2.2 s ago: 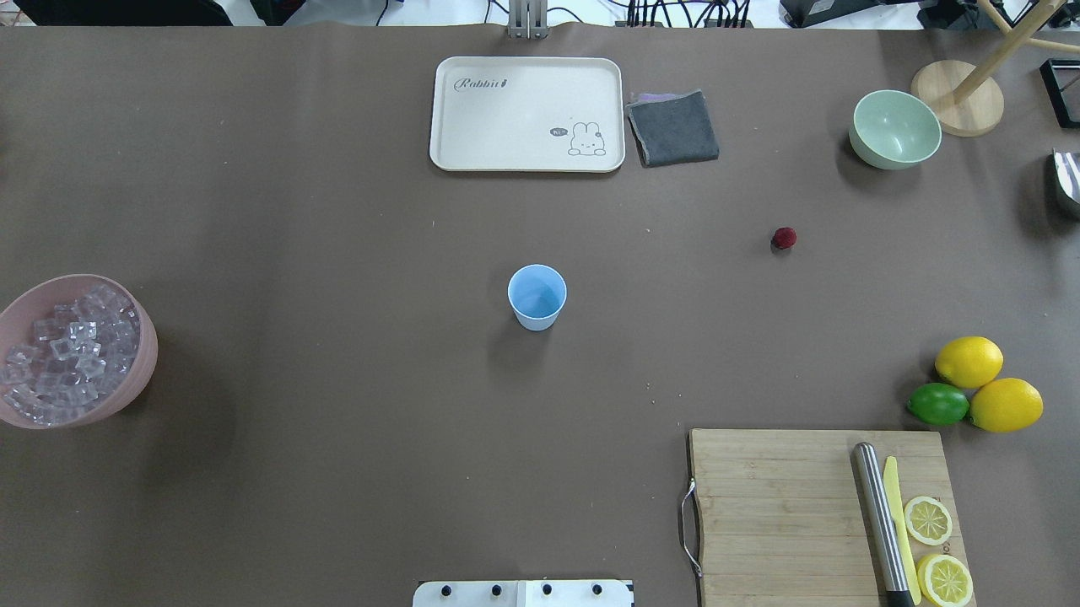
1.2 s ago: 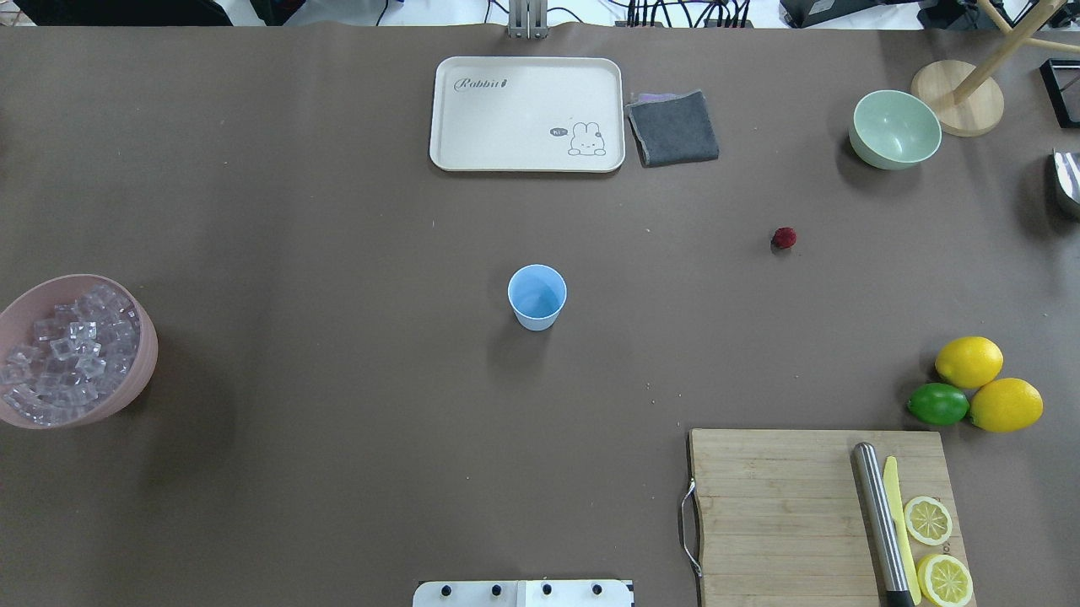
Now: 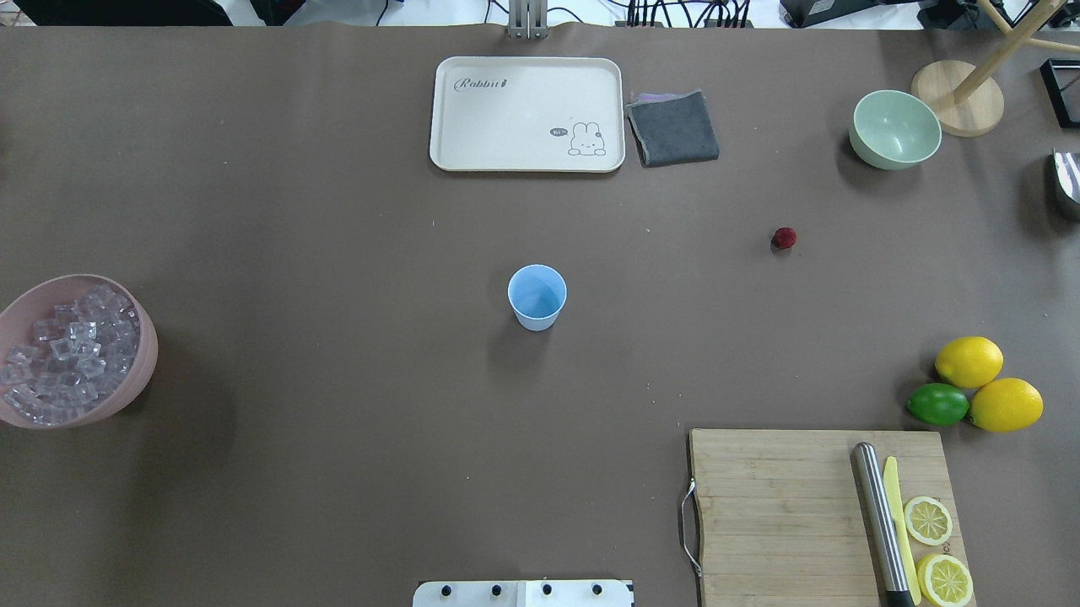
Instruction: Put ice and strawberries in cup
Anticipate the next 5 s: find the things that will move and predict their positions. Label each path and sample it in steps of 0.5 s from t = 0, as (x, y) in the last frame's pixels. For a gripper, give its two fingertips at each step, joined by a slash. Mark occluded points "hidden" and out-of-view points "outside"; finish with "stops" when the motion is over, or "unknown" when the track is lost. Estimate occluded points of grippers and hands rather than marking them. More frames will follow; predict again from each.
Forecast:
robot's left gripper: outside outside outside outside/(5, 232) (0, 257)/(59, 275) (21, 297)/(78, 319) (30, 326)/(77, 347) (40, 337)/(72, 351) (34, 336)/(67, 351) (41, 340)/(73, 355) (47, 344)/(76, 359)

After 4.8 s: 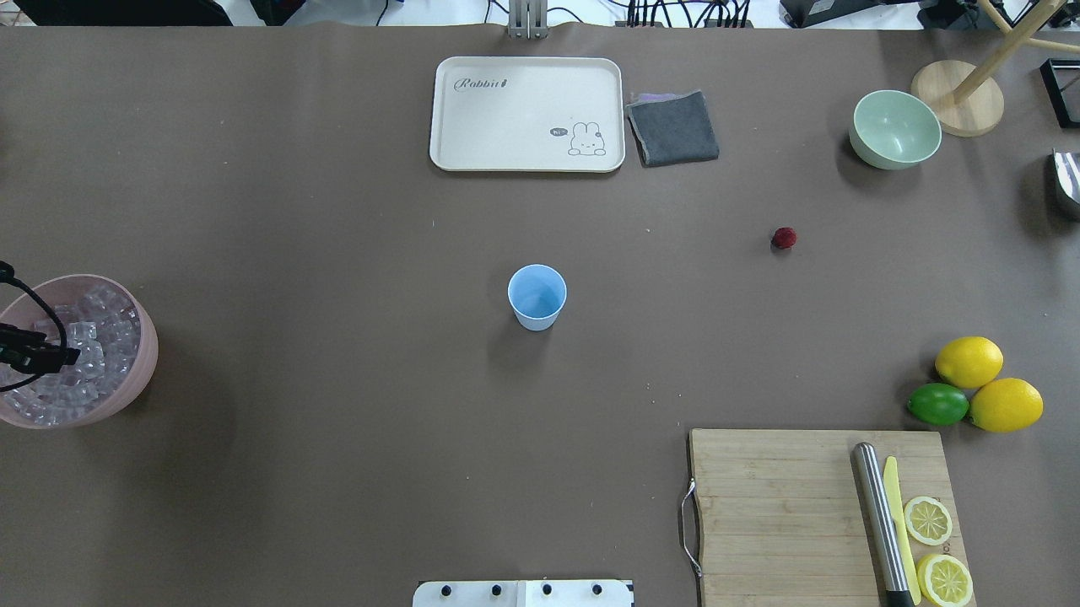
clear ice cube: (61, 364) (62, 367) (60, 366) (55, 361) (56, 338) (65, 307) (60, 292) (43, 287) (74, 254) (154, 211) (275, 203)
robot's left gripper: (44, 342)/(76, 358) (53, 348)/(79, 362) (68, 353)/(74, 357) (72, 353)/(73, 354) (65, 328)/(65, 328) (84, 288)/(84, 288) (80, 279)/(80, 279) (59, 272)/(59, 272) (89, 244)/(89, 244) (174, 193)/(174, 193) (305, 196)/(305, 196)

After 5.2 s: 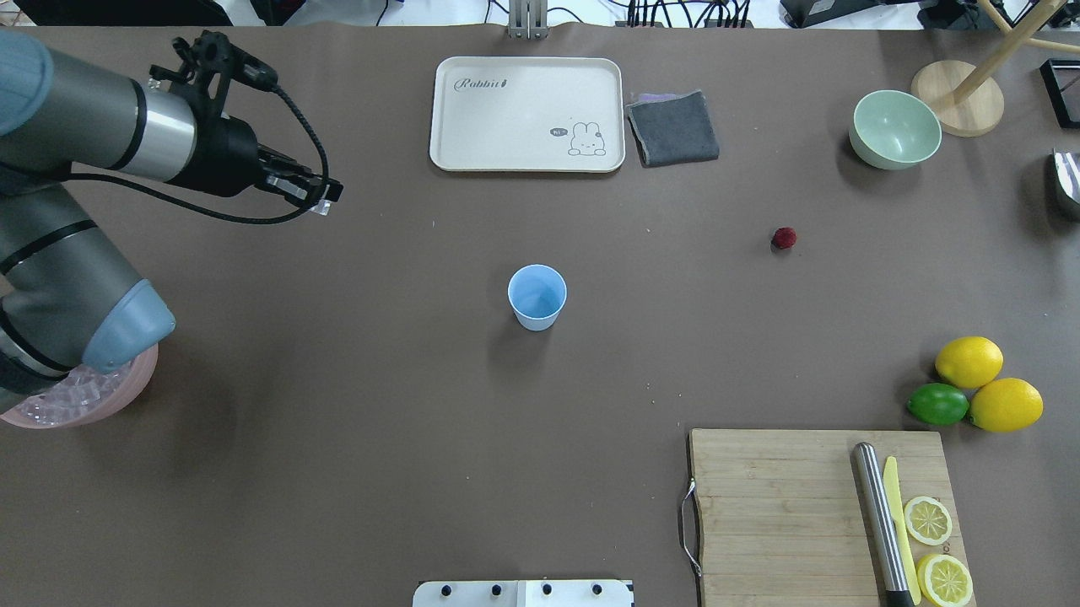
clear ice cube: (317, 204) (384, 220) (451, 236) (494, 244) (518, 245) (540, 248) (539, 268) (537, 290) (539, 306) stops
robot's left gripper: (337, 193)/(337, 193) (402, 192)/(402, 193) (467, 212)/(467, 213) (539, 229)/(540, 230) (567, 226)/(568, 227) (559, 230)/(560, 231) (561, 249)/(562, 249) (557, 267)/(557, 267) (553, 265)/(567, 273) (528, 256)/(581, 281) (453, 239)/(513, 260)

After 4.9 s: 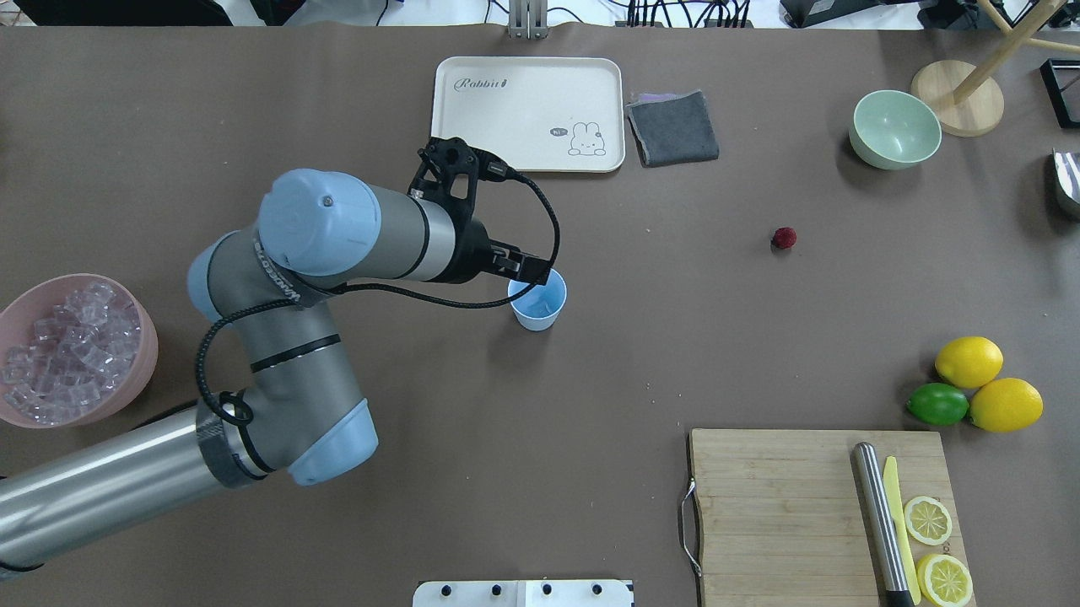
robot's left gripper: (480, 246)/(539, 267) (328, 227)/(386, 251) (148, 215)/(206, 246) (32, 255)/(90, 289) outside/(55, 326) (38, 323)/(88, 346) (55, 340)/(99, 364) (64, 346)/(102, 367) (76, 352)/(106, 369) (90, 357)/(104, 365) (99, 362)/(99, 362)

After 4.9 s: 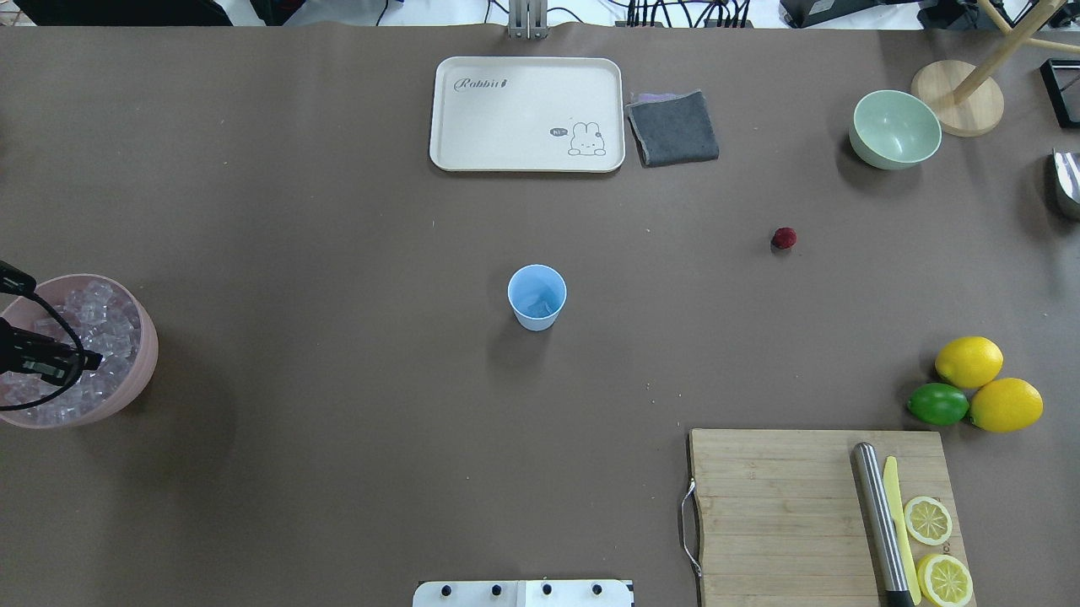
robot's left gripper: (98, 361)/(99, 361) (103, 361)/(103, 361) (92, 342)/(112, 354) (76, 333)/(111, 354) (76, 329)/(109, 347) (79, 331)/(108, 347) (82, 335)/(111, 351) (89, 341)/(117, 357) (92, 343)/(116, 357) (99, 345)/(113, 354) (103, 345)/(117, 354)

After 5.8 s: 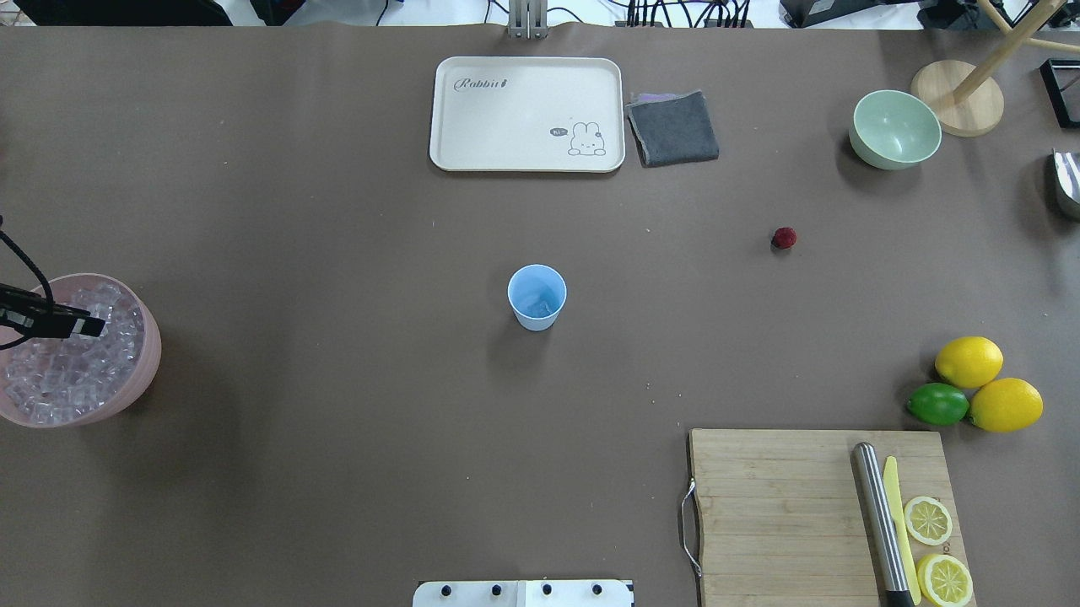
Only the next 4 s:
clear ice cube: (91, 336) (150, 285) (308, 263) (456, 277) (517, 280) (528, 292) (533, 298) stops
robot's left gripper: (90, 320)/(102, 328) (138, 269)/(149, 275) (310, 252)/(323, 255) (454, 269)/(470, 272) (514, 275)/(532, 277) (530, 274)/(548, 275) (533, 268)/(552, 269) (495, 261)/(550, 264) (373, 227)/(427, 233)

